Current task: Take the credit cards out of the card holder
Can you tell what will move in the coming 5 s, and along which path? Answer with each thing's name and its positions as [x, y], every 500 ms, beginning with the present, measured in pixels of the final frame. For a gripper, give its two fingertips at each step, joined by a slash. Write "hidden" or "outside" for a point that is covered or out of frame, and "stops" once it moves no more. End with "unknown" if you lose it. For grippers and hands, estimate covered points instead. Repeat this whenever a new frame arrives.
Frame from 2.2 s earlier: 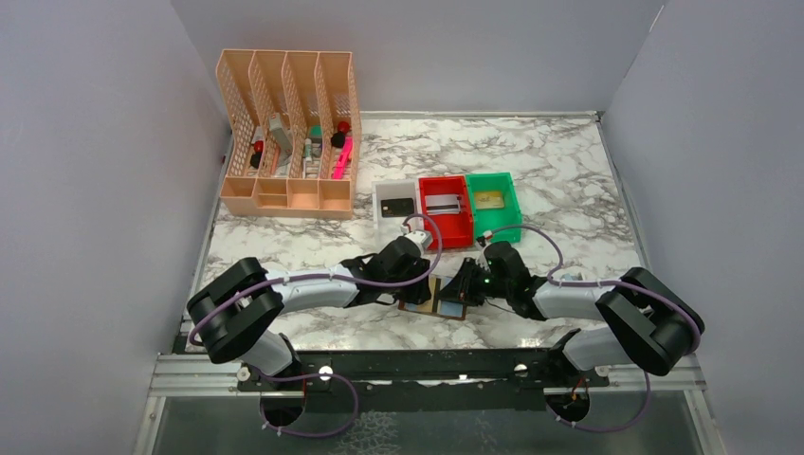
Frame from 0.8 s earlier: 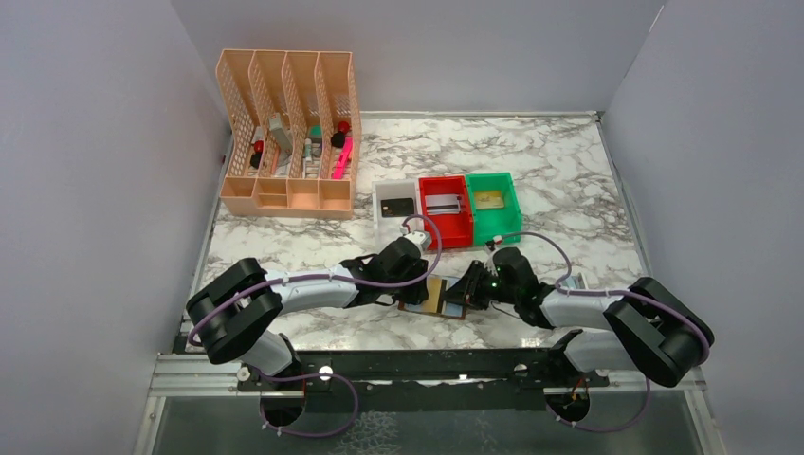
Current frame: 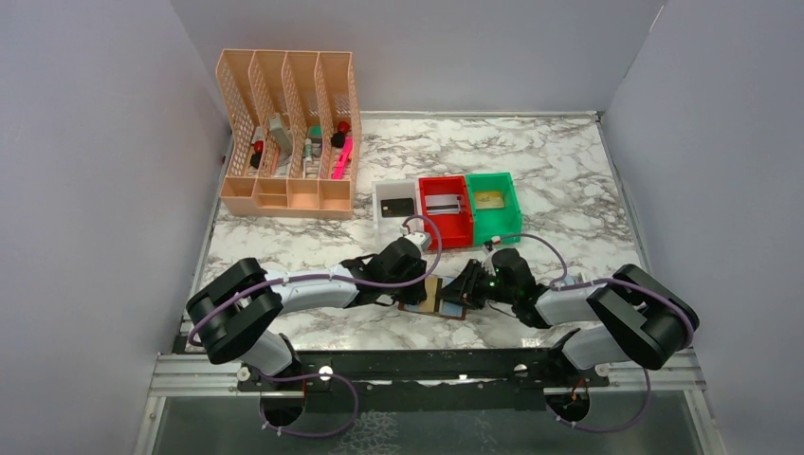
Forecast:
gold card with black stripe: [431, 295] [442, 287] [455, 277] [491, 234] [492, 209] [480, 212] [477, 207] [477, 204] hidden hidden hidden
robot's left gripper: [421, 295]/[426, 297] [421, 296]/[426, 297] [413, 295]/[422, 298] [394, 269]/[417, 277] [342, 243]/[374, 247] [337, 248]/[368, 253] stops
robot's right gripper: [438, 295]/[441, 297] [438, 295]/[438, 295] [461, 277]/[461, 277] [494, 237]/[494, 237] [493, 220]/[493, 220] [478, 215]/[478, 215] [473, 215]/[473, 215] [484, 195]/[484, 195] [480, 201]/[480, 201] stops

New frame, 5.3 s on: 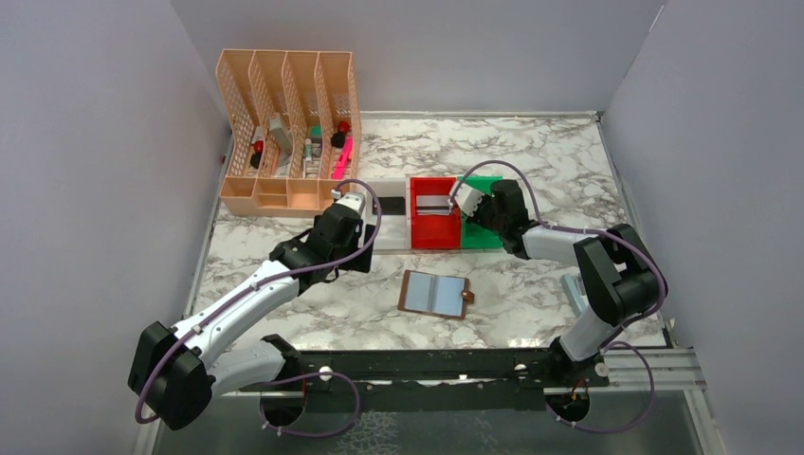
robot's right gripper: [479, 207]/[480, 205] [479, 211]/[483, 204] [478, 180]/[484, 177] [474, 216]/[475, 216] stops

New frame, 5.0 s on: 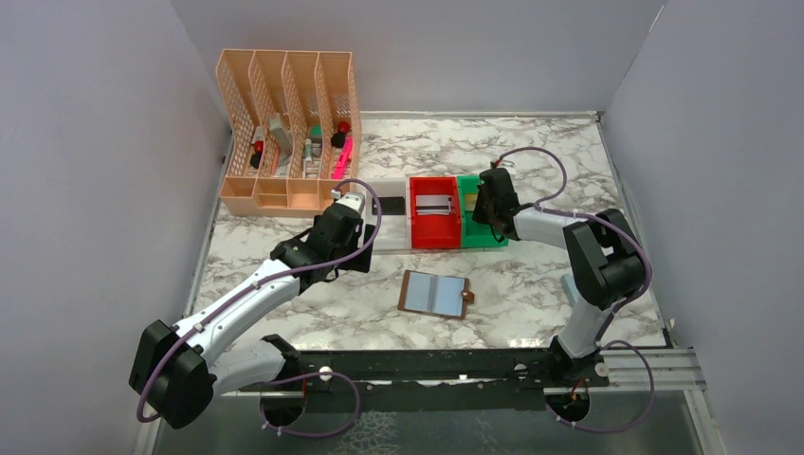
robot's left gripper: [335, 250]/[366, 256] [335, 250]/[366, 256] [328, 245]/[365, 251] [311, 237]/[350, 237] [311, 237]/[349, 238] [311, 238]/[349, 238] [337, 248]/[371, 249] [380, 267]/[404, 267] [410, 285]/[415, 285] [417, 280]/[417, 280] [411, 279]/[412, 279]
robot's right gripper: [476, 211]/[480, 212] [476, 203]/[487, 205] [441, 257]/[457, 256] [405, 287]/[429, 282] [405, 289]/[428, 284] [410, 287]/[422, 284] [413, 291]/[424, 289] [419, 290]/[428, 290] stops

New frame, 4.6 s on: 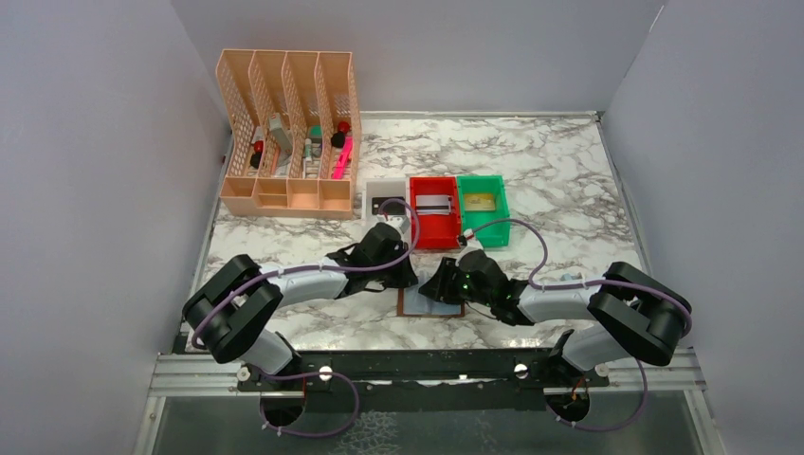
robot's left gripper: [417, 280]/[418, 280] [410, 278]/[411, 278] [416, 281]/[416, 281] [417, 282]/[417, 282] [431, 285]/[431, 286] [441, 291]/[442, 291] [401, 260]/[402, 260] [357, 256]/[378, 253] [355, 256]/[378, 252] [363, 259]/[386, 257] [392, 273]/[405, 273]
robot's right gripper: [420, 291]/[429, 291] [422, 291]/[428, 291] [422, 292]/[428, 293] [420, 292]/[430, 293] [428, 281]/[441, 283] [448, 272]/[460, 275] [432, 280]/[444, 280] [406, 294]/[427, 288] [407, 296]/[426, 291] [414, 293]/[423, 291] [424, 292]/[431, 293]

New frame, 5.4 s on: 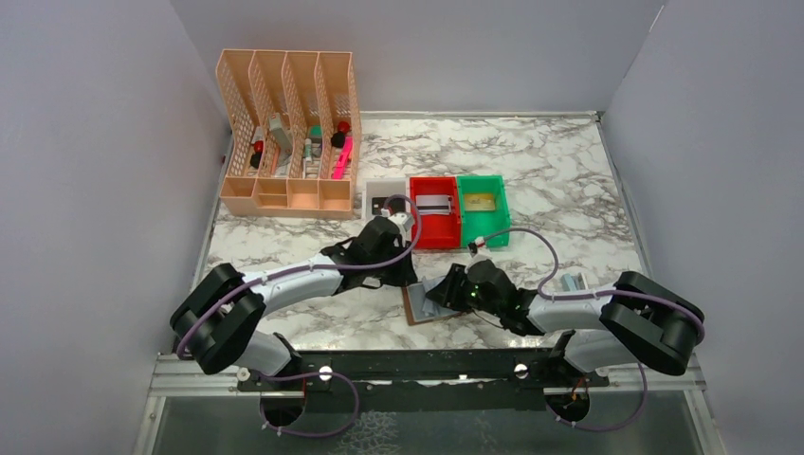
robot's left gripper: [413, 278]/[417, 278] [420, 290]/[420, 290] [431, 291]/[431, 291] [453, 296]/[453, 296] [431, 273]/[432, 273] [366, 258]/[383, 257] [362, 257]/[381, 255] [365, 259]/[384, 257] [371, 261]/[390, 260] [372, 262]/[390, 260] [368, 257]/[387, 254]
robot's right gripper: [427, 295]/[434, 296] [428, 295]/[435, 296] [426, 292]/[442, 294] [453, 279]/[468, 283] [446, 287]/[459, 287] [411, 294]/[432, 286] [411, 305]/[434, 294] [411, 301]/[433, 294] stops

